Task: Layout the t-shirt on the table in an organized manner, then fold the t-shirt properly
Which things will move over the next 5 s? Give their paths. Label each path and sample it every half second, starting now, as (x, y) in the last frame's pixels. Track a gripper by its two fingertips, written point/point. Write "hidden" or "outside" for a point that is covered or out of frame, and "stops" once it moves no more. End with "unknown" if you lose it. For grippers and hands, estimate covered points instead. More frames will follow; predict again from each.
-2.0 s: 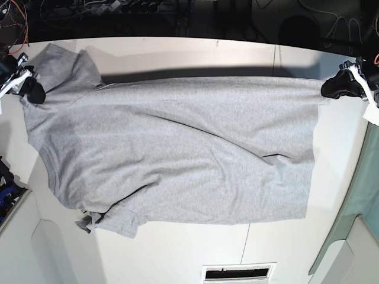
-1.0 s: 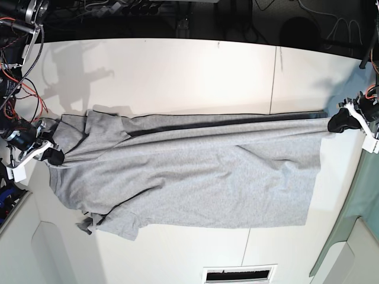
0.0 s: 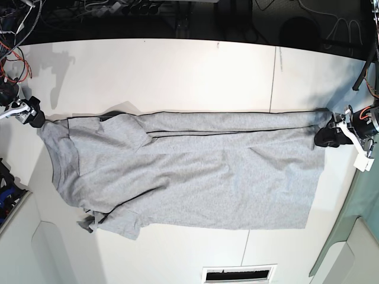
grey t-shirt: (178, 169) (178, 169) (178, 169) (178, 169) (169, 149) (165, 125) stops
robot's left gripper: (323, 145)/(312, 143) (331, 143)/(319, 142) (329, 130)/(316, 132) (303, 129)/(301, 129) (306, 109)/(304, 109) (298, 79)/(297, 78) (313, 96)/(305, 93) (319, 110)/(306, 104) (330, 126)/(317, 121) (324, 167)/(312, 167) (305, 170)/(293, 173)
robot's right gripper: (42, 128)/(28, 119) (65, 138)/(51, 130) (79, 140)/(65, 132) (77, 133)/(76, 132) (49, 117)/(48, 117) (43, 80)/(42, 79) (19, 100)/(10, 95) (10, 173)/outside (68, 173)/(57, 168) (80, 175)/(69, 170) (81, 176)/(70, 171)

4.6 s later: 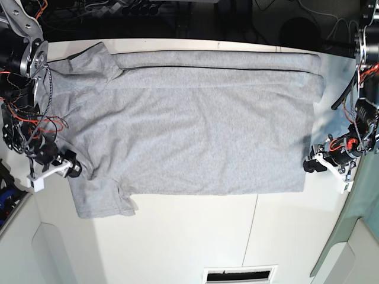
grey t-shirt: (165, 124) (165, 124) (165, 124) (168, 122) (168, 103) (163, 92) (161, 89) stops
robot's left gripper: (314, 167)/(302, 168) (304, 170)/(292, 173) (290, 166)/(289, 167) (299, 172)/(298, 172) (320, 146)/(319, 146) (307, 97)/(307, 96) (307, 85)/(301, 82) (307, 85)/(302, 82) stops
robot's right gripper: (80, 175)/(69, 170) (81, 178)/(70, 172) (77, 179)/(77, 179) (61, 174)/(61, 174) (40, 153)/(40, 153) (33, 121)/(33, 121) (58, 100)/(46, 100) (45, 151)/(33, 149) (73, 146)/(61, 144) (69, 142)/(68, 141) (53, 151)/(52, 151)

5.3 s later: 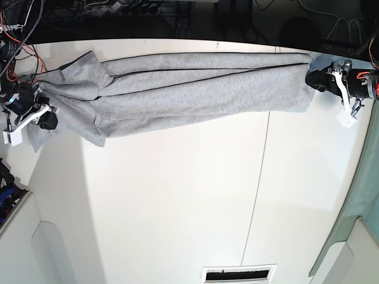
grey t-shirt: (159, 93) (158, 94) (158, 94) (160, 95) (164, 96) (165, 96) (164, 97) (167, 99) (169, 100) (152, 99) (142, 99)
robot's left gripper: (310, 84)/(304, 80) (316, 91)/(306, 86) (307, 88)/(298, 84) (308, 91)/(296, 89) (325, 100)/(314, 99) (324, 96)/(312, 95) (299, 89)/(292, 87) (310, 106)/(308, 105) (304, 124)/(302, 123) (216, 123)/(213, 121) (178, 110)/(175, 108)
robot's right gripper: (56, 130)/(55, 129) (62, 123)/(50, 121) (43, 140)/(32, 137) (65, 117)/(65, 117) (69, 113)/(69, 113) (69, 113)/(69, 113) (69, 113)/(69, 113) (71, 123)/(71, 123) (71, 143)/(65, 143) (61, 143)/(56, 142) (23, 130)/(10, 123)

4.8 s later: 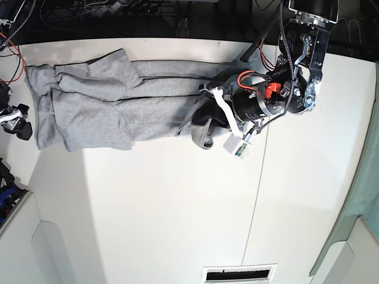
grey t-shirt: (142, 98) (141, 99) (139, 100) (139, 105) (137, 114) (150, 107) (157, 96) (157, 96) (155, 98) (166, 101) (189, 112)
robot's left gripper: (193, 122)/(190, 121) (179, 115)/(165, 105) (162, 116)/(147, 106) (220, 135)/(205, 128) (216, 97)/(202, 92) (213, 99)/(200, 95) (234, 103)/(221, 99) (214, 103)/(214, 103) (163, 61)/(163, 61) (205, 106)/(204, 106) (215, 151)/(214, 151)
robot's right gripper: (31, 142)/(20, 137) (46, 115)/(32, 109) (68, 115)/(60, 112) (38, 128)/(36, 127) (77, 163)/(75, 163) (198, 97)/(179, 110) (204, 136)/(183, 150) (138, 179)/(134, 181) (149, 176)/(149, 176) (129, 133)/(129, 133) (150, 109)/(150, 109)

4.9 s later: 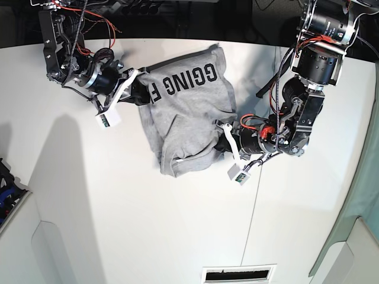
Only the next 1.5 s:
robot's left gripper: (214, 146)/(213, 146) (243, 145)/(243, 145) (273, 20)/(273, 20) outside
robot's right gripper: (150, 105)/(150, 105) (104, 117)/(104, 117) (102, 28)/(102, 28) outside

